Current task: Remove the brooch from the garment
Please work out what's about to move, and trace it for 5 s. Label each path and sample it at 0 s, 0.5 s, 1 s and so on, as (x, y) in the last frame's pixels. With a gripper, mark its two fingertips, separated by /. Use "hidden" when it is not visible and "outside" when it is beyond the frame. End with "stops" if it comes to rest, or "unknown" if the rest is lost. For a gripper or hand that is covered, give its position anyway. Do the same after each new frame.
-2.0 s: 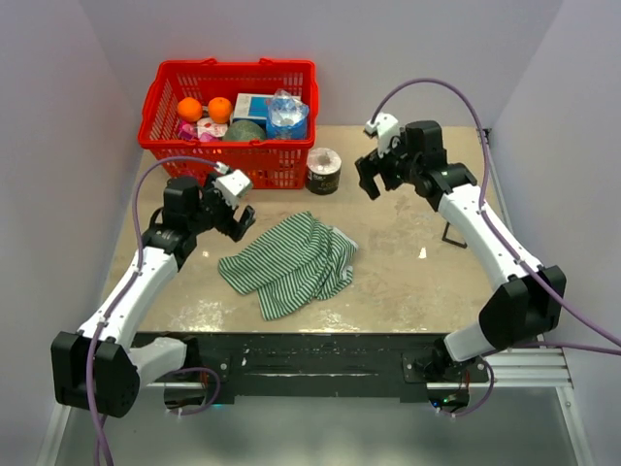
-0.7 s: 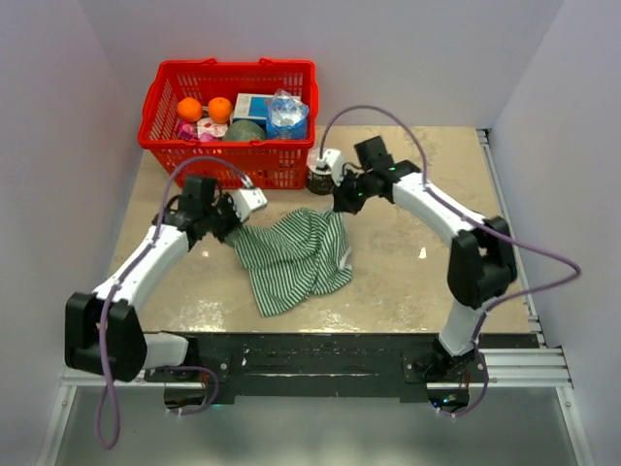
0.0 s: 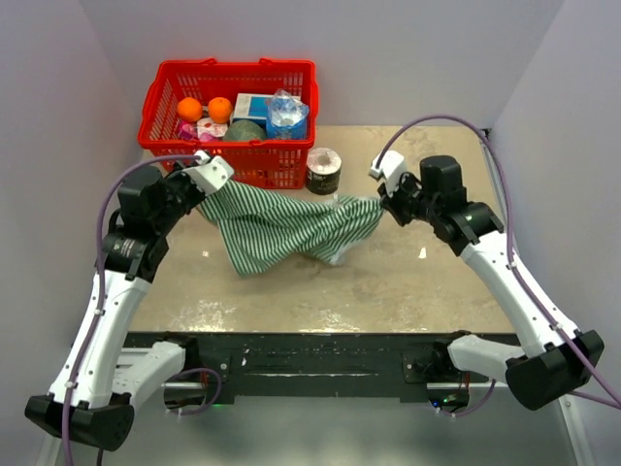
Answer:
green striped tank top: (287, 226) (289, 278) (289, 279) (289, 279) (291, 275) (291, 275) (291, 275) (291, 275) (293, 270) (294, 204) (282, 191)
robot's left gripper: (196, 171)/(197, 172) (216, 209)/(237, 221) (220, 259)/(237, 272) (220, 276)/(239, 292) (238, 262)/(249, 269) (249, 260)/(249, 260) (245, 255)/(252, 261) (250, 253)/(257, 259) (252, 258)/(252, 258) (217, 160)/(217, 160) (180, 119)/(180, 119)
robot's right gripper: (382, 203)/(382, 203) (355, 233)/(365, 214) (344, 235)/(359, 222) (348, 230)/(348, 230) (349, 225)/(349, 225) (349, 225)/(349, 225) (349, 224)/(349, 224) (351, 225)/(351, 225) (353, 222)/(353, 222) (383, 150)/(383, 150) (396, 140)/(396, 140)

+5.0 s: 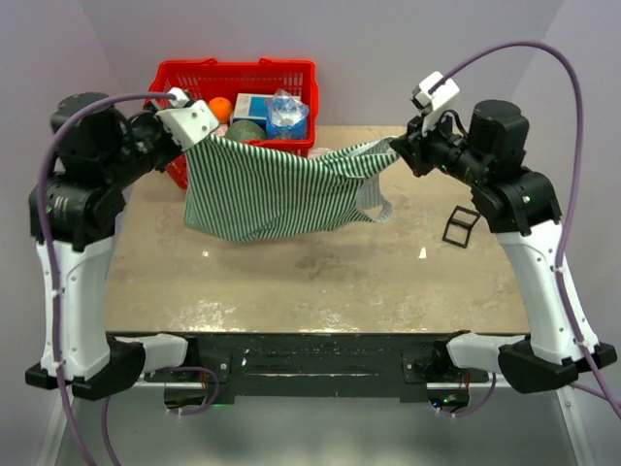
green striped tank top: (281, 187) (301, 265) (305, 272) stops
small round brooch: hidden hidden hidden hidden hidden (343, 226) (343, 226) (342, 226) (340, 227) (332, 235) (331, 251)
robot's left gripper: (183, 122)/(183, 122) (217, 194)/(217, 194) (224, 208)/(235, 220) (269, 219)/(274, 227) (255, 243)/(265, 253) (241, 240)/(252, 249) (254, 224)/(264, 237) (253, 231)/(262, 243) (253, 229)/(262, 240) (255, 223)/(264, 235) (300, 224)/(306, 241)
robot's right gripper: (394, 140)/(394, 140) (375, 169)/(375, 169) (357, 202)/(370, 198) (364, 203)/(366, 201) (358, 260)/(360, 258) (365, 270)/(368, 268) (342, 216)/(350, 203) (346, 225)/(345, 214) (343, 226)/(343, 223) (333, 216)/(333, 216) (334, 248)/(334, 248)

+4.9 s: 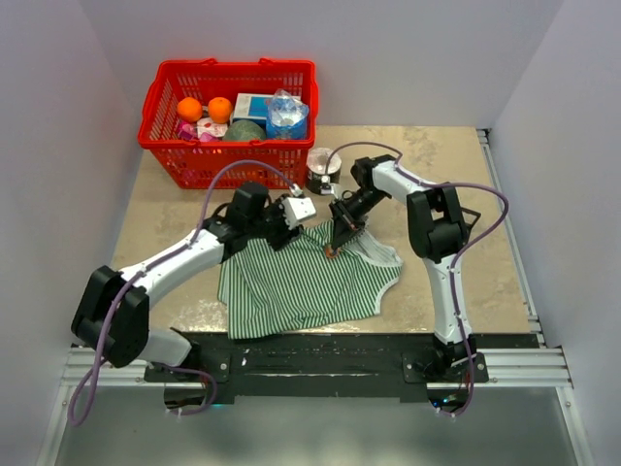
small round brooch: (331, 251) hidden hidden hidden hidden hidden (324, 260) (323, 262) hidden hidden hidden
robot's left gripper: (292, 220)/(299, 237) (324, 242)/(329, 259) (331, 242)/(334, 253) (330, 241)/(332, 248) (325, 251)/(325, 251) (322, 256)/(322, 256) (322, 257)/(322, 257) stops
robot's right gripper: (333, 247)/(334, 247) (335, 258)/(335, 258) (331, 247)/(331, 247) (330, 239)/(333, 245) (349, 211)/(359, 212) (337, 240)/(345, 225) (334, 251)/(339, 234) (327, 264)/(330, 246) (322, 270)/(324, 252) stops

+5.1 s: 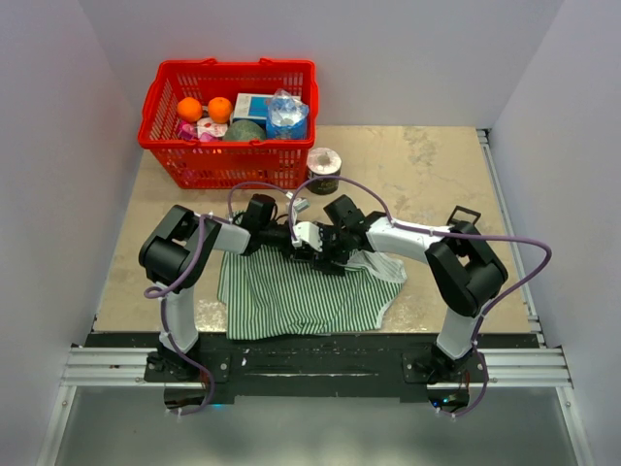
robot's right gripper: (325, 272)/(326, 248) (326, 267)/(326, 252) (330, 259)/(330, 239) (330, 269)/(329, 248) (326, 265)/(325, 249) (326, 269)/(325, 253) (325, 259)/(325, 251) stops

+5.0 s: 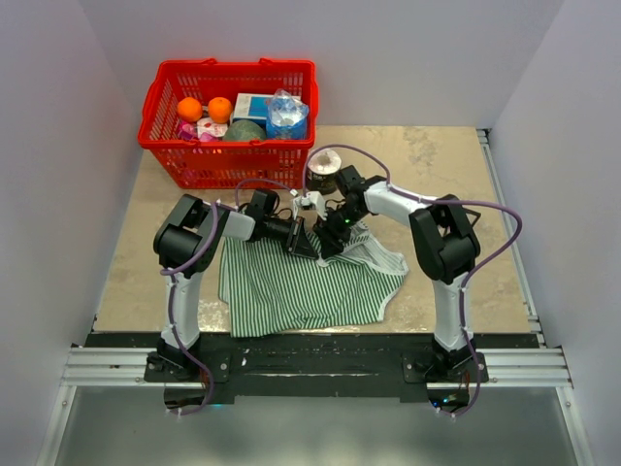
robot's right gripper: (322, 258)/(325, 246) (320, 258)/(323, 246) (321, 260)/(323, 247) (321, 260)/(323, 248) (320, 261)/(320, 249) (322, 257)/(323, 245) (323, 260)/(323, 247) (323, 258)/(323, 246) (324, 257)/(324, 246) (329, 257)/(329, 243) (343, 256)/(343, 242)

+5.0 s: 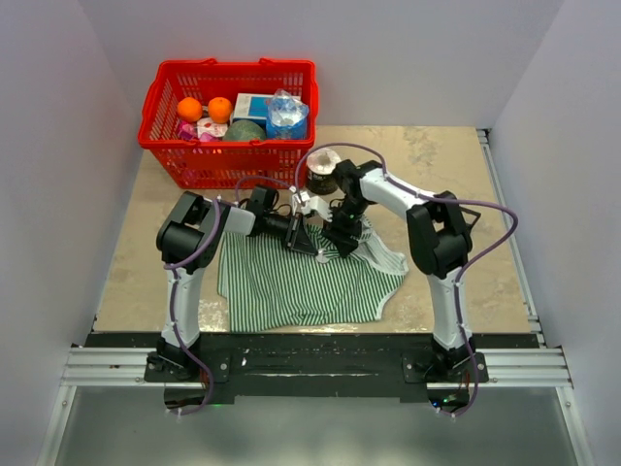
small round brooch: (321, 256) (319, 251) hidden hidden (299, 243) (297, 272) (302, 278) (300, 278) (291, 277) stops
robot's left gripper: (317, 253)/(317, 253) (315, 246)/(315, 246) (314, 237)/(314, 237) (318, 222)/(318, 222) (295, 240)/(295, 240) (295, 272)/(295, 272) (298, 273)/(298, 273) (297, 274)/(297, 274) (285, 274)/(285, 274) stops
robot's right gripper: (343, 256)/(343, 242) (339, 258)/(339, 243) (322, 252)/(322, 249) (325, 261)/(325, 259) (348, 185)/(352, 180) (327, 233)/(329, 219) (317, 268)/(318, 257) (306, 265)/(309, 258) (303, 259)/(308, 251) (287, 268)/(293, 260) (284, 272)/(290, 263)

